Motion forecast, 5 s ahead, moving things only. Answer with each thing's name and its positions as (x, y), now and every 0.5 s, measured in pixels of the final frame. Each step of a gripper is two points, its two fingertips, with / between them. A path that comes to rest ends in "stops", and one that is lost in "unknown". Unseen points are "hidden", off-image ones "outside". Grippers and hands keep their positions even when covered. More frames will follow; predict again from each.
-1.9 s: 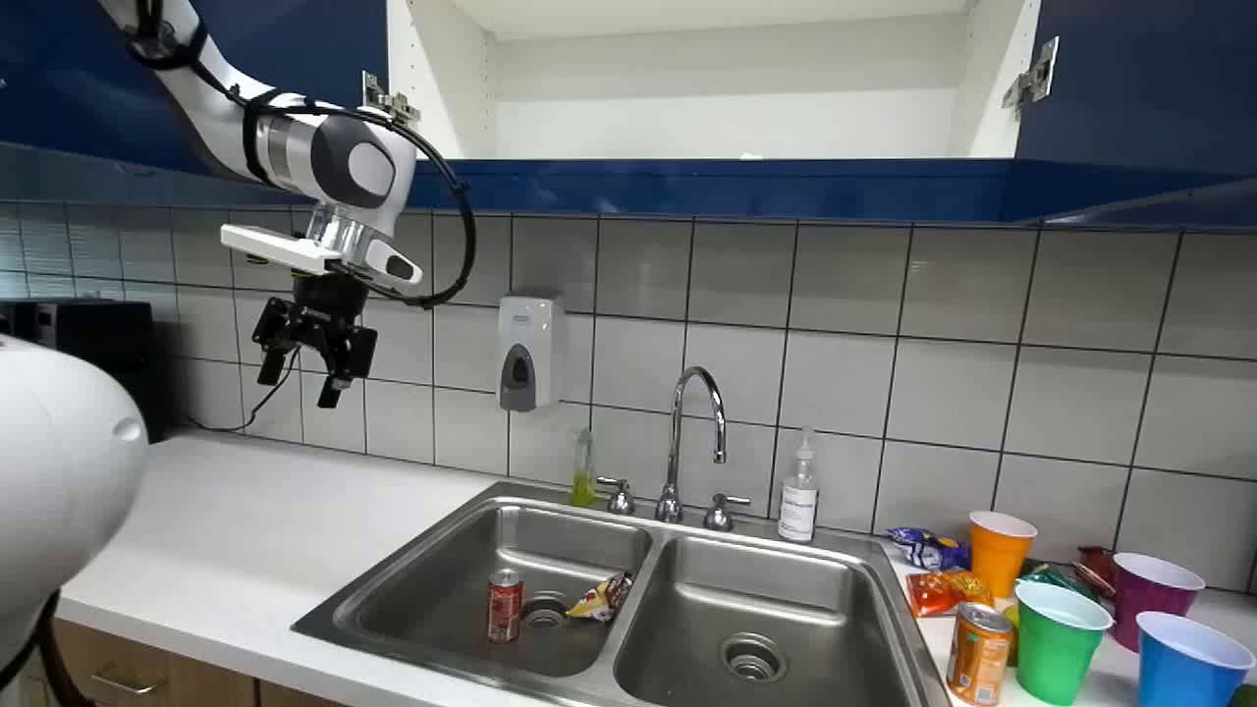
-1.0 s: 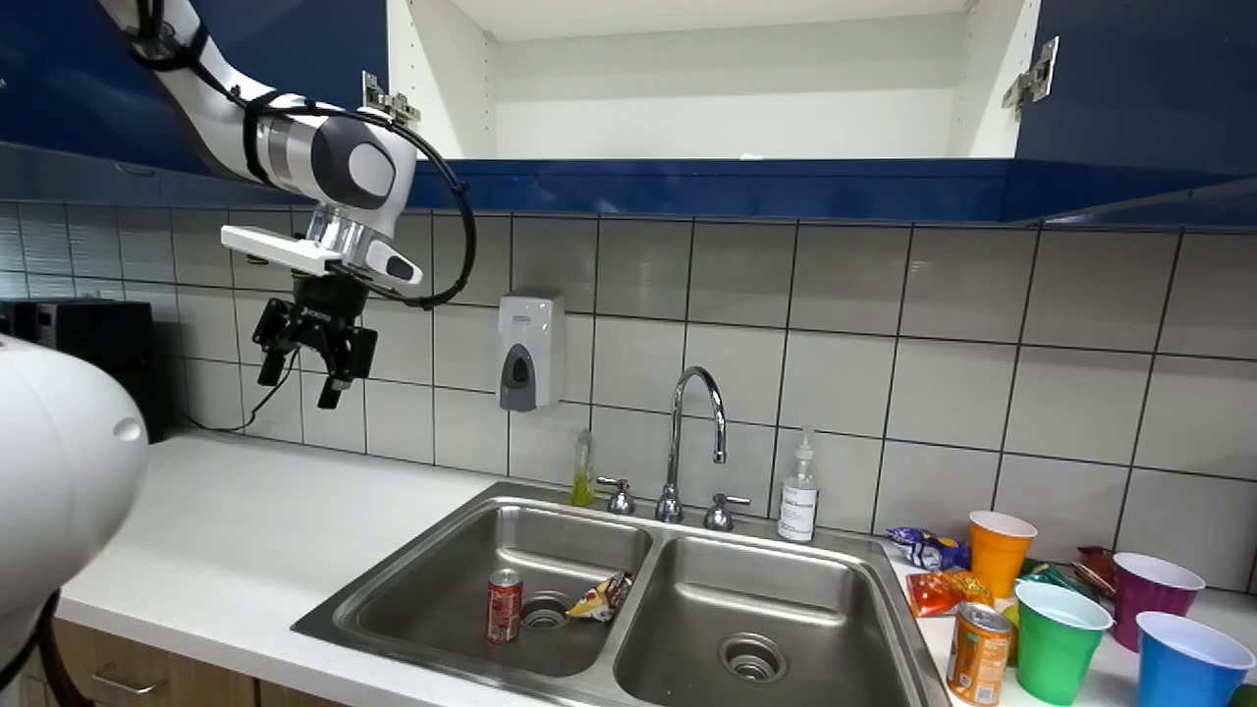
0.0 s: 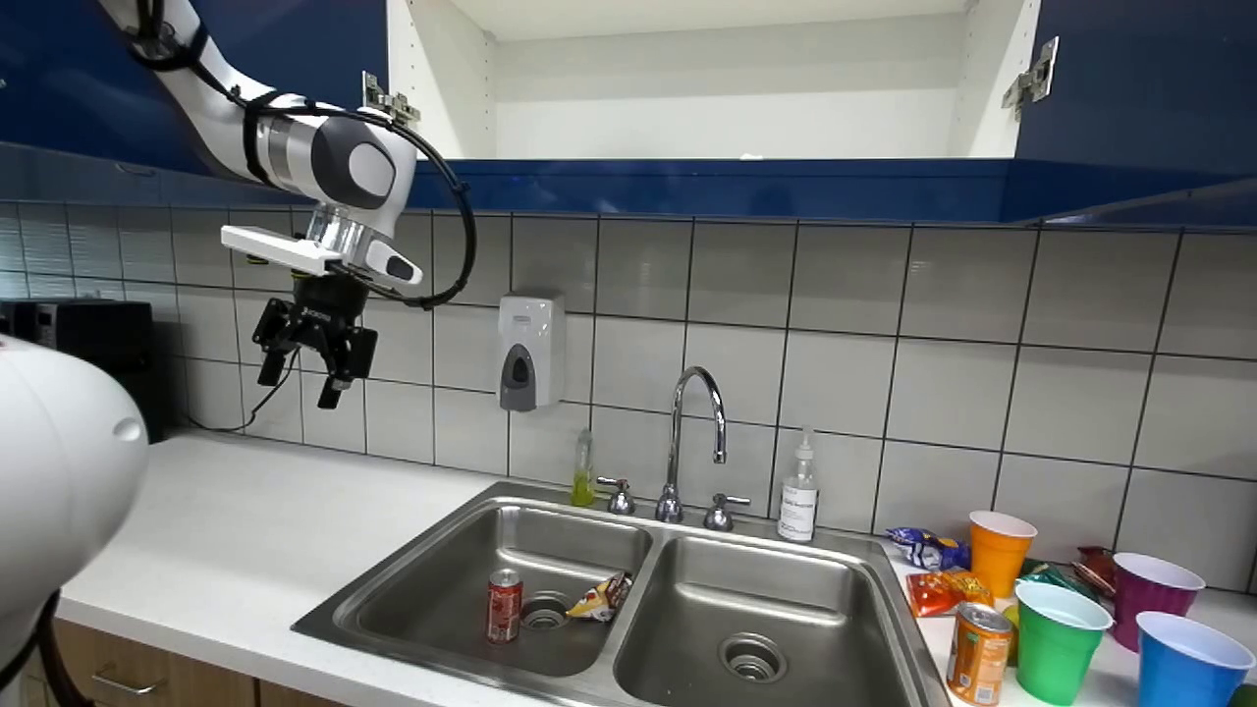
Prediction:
gripper: (328, 408)/(270, 387) (328, 408)/(270, 387) (328, 408)/(270, 387) (329, 409)/(270, 389) (351, 421)/(296, 400) (387, 436)/(338, 413) (420, 451)/(371, 429) (435, 474)/(381, 455) (467, 498)/(412, 479) (488, 528)/(434, 509) (495, 554)/(441, 538)

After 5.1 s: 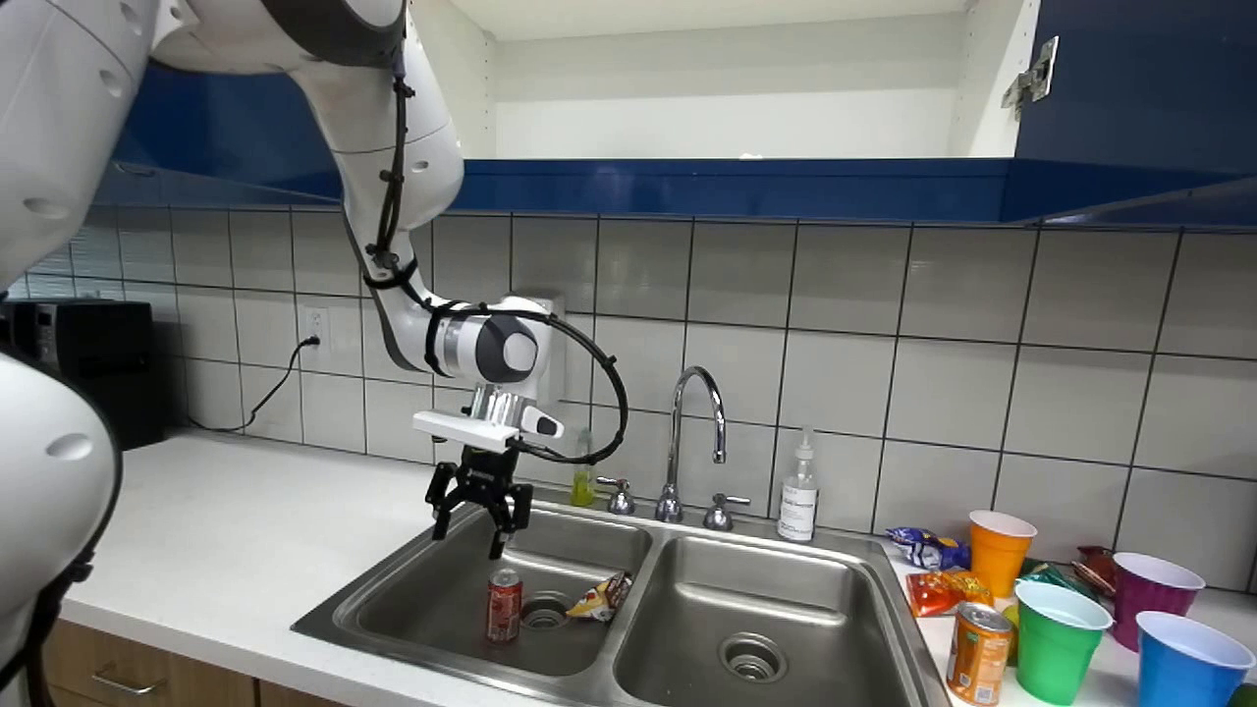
gripper: (495, 558)/(440, 541) (486, 578)/(432, 562) (481, 596)/(427, 580) (478, 612)/(424, 595) (477, 613)/(424, 596) (477, 613)/(424, 596) (477, 613)/(424, 596) (477, 613)/(424, 596) (475, 617)/(422, 600) (475, 619)/(423, 602) (480, 625)/(429, 608)

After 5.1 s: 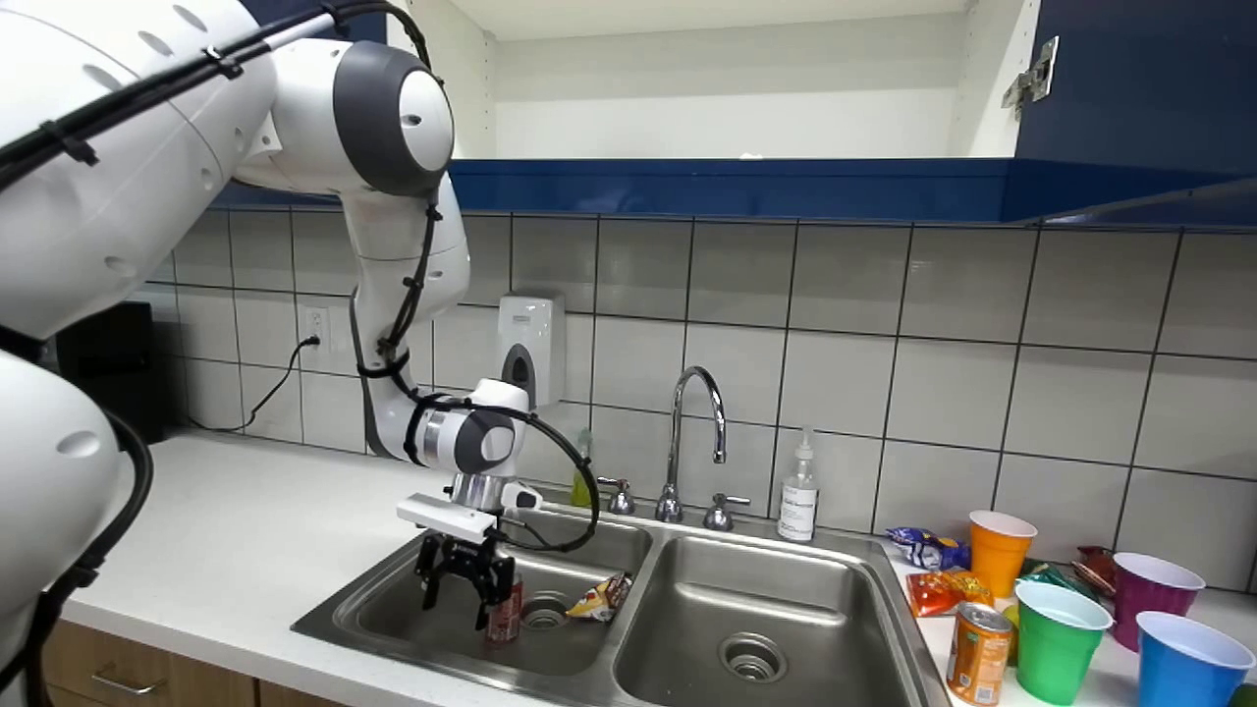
gripper: (481, 627)/(430, 610) (489, 627)/(439, 610) (500, 624)/(452, 608) (506, 628)/(459, 613) (511, 632)/(465, 618) (510, 629)/(464, 615) (511, 622)/(465, 608) (506, 617)/(461, 603) (508, 614)/(464, 600) stops

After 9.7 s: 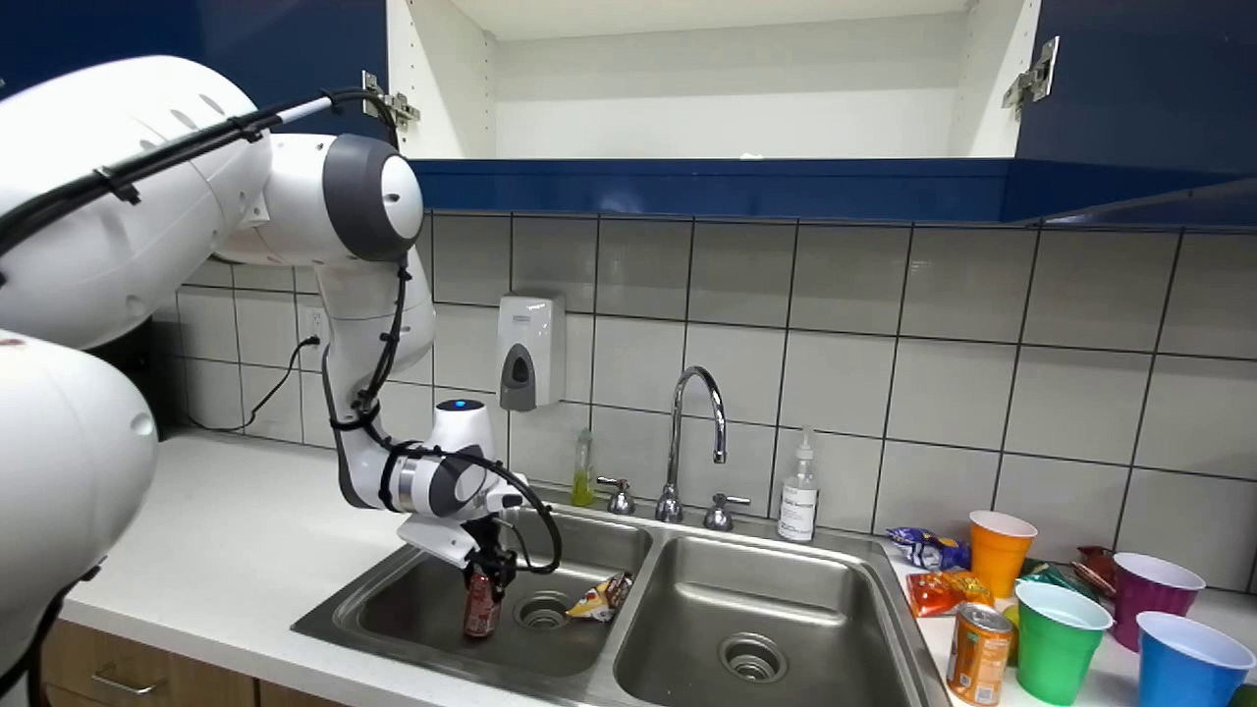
red soda can: (483, 601) (481, 586) (474, 575) (462, 570) (448, 569) (431, 571) (414, 566) (398, 554) (381, 536) (364, 514) (365, 497)
gripper: (498, 597)/(472, 587) (498, 584)/(472, 574) (488, 575)/(462, 564) (479, 568)/(451, 557) (465, 568)/(436, 556) (451, 568)/(421, 556) (433, 565)/(401, 552) (419, 550)/(386, 536) (402, 534)/(368, 520) (387, 514)/(352, 500) (388, 496)/(354, 482)

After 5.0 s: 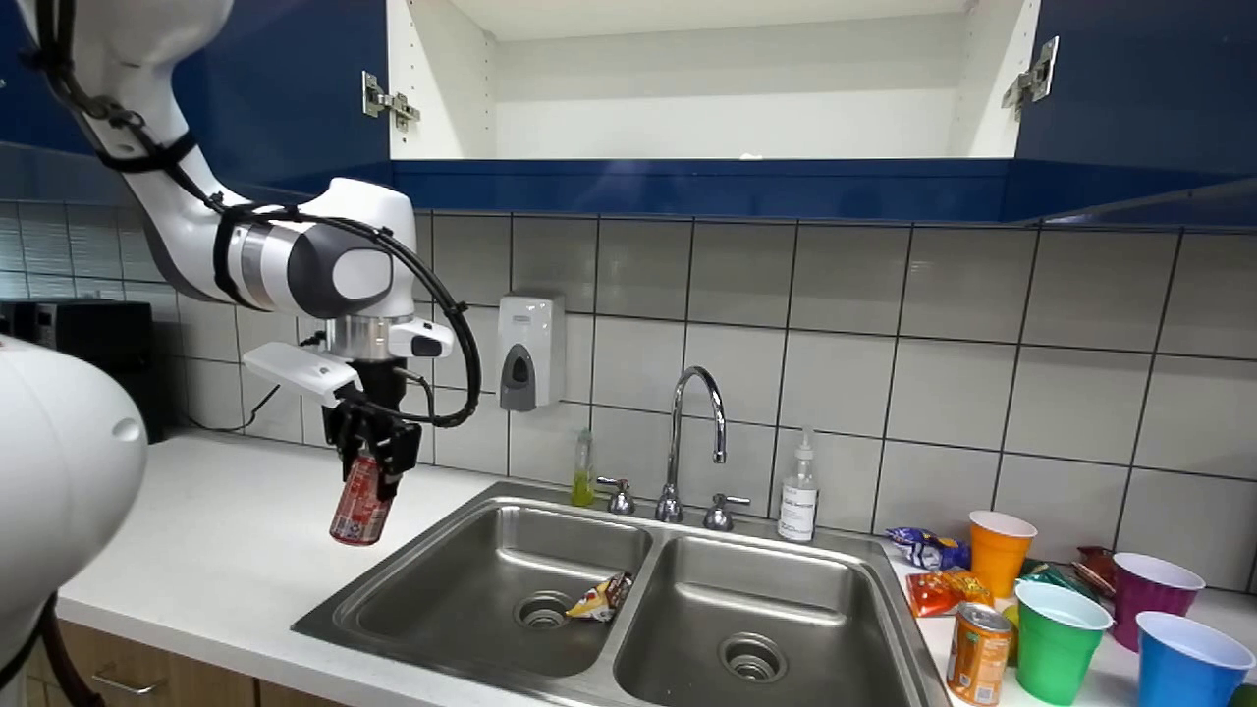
red soda can: (365, 497) (373, 469) (374, 464) (375, 462) (373, 465) (377, 455) (384, 440) (387, 418) (385, 395) (383, 374) (385, 350)
gripper: (388, 496)/(354, 482) (395, 470)/(362, 455) (398, 463)/(365, 449) (398, 463)/(365, 449) (396, 466)/(363, 451) (397, 455)/(364, 442) (404, 441)/(370, 429) (408, 416)/(373, 404) (406, 397)/(372, 386) (402, 375)/(367, 364) (404, 352)/(369, 341)

